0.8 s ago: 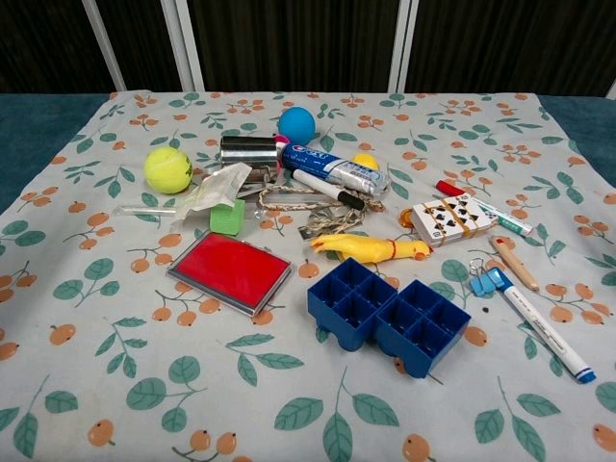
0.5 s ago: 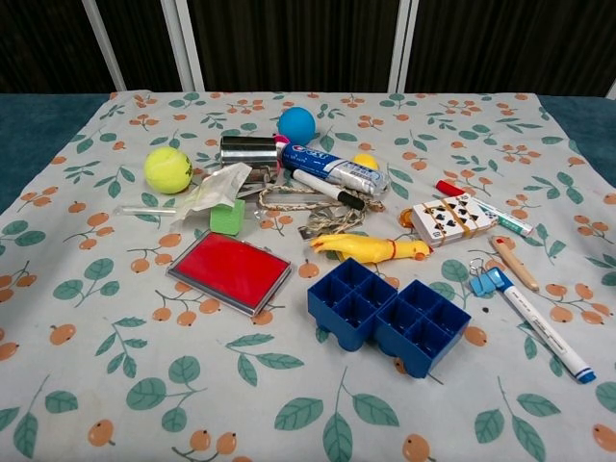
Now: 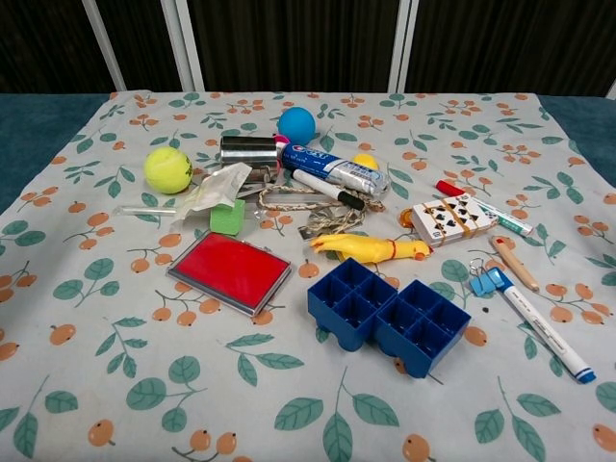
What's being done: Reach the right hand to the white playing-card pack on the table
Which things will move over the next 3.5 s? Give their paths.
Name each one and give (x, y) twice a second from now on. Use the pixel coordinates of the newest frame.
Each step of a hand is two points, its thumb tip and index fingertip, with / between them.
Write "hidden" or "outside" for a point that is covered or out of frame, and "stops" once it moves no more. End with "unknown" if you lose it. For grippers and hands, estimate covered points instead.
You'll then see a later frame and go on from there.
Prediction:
white playing-card pack: (452, 219) (452, 219) (452, 219) (452, 219) (452, 219) (451, 218) (448, 197) (459, 129)
right robot hand: outside outside outside (471, 240)/(435, 165) (463, 247)/(432, 188) (452, 243)/(427, 195) (445, 219)/(425, 176) (458, 141)/(446, 99)

